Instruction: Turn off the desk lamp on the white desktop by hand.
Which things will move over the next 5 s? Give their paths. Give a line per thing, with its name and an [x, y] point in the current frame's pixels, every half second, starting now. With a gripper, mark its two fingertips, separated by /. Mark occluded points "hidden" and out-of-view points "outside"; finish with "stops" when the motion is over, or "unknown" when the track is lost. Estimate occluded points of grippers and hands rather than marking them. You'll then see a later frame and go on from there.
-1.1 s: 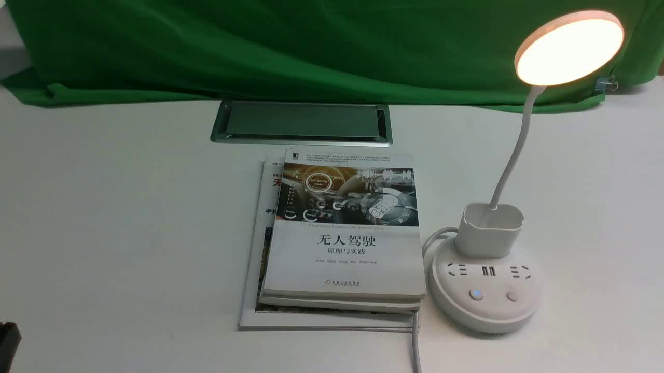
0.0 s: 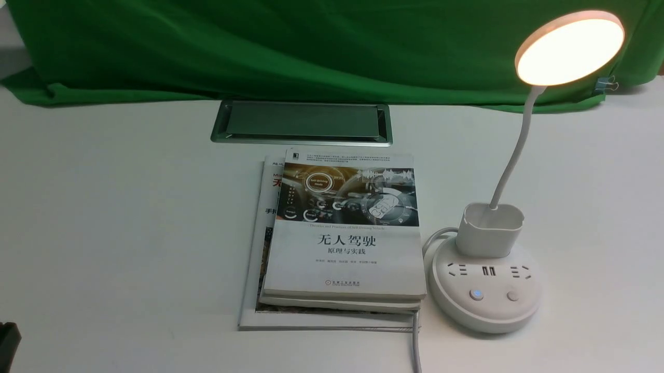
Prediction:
robot's right gripper: outside outside outside [569, 273]/[572, 272] [531, 267]/[534, 267] [519, 278]/[522, 277] [511, 287]/[514, 287] [512, 276]/[515, 276] [510, 291]/[514, 290] [516, 266]/[519, 266] [515, 293]/[518, 293]

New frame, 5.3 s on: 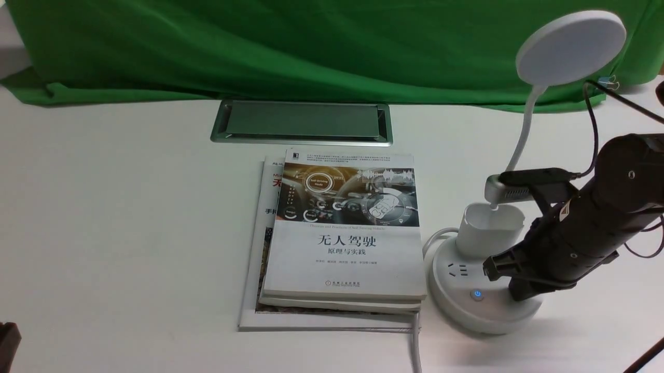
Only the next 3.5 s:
robot's right gripper: [515, 292]/[518, 291] [507, 293]/[511, 292] [541, 265]/[545, 264] [628, 288]/[633, 286] outside outside outside outside

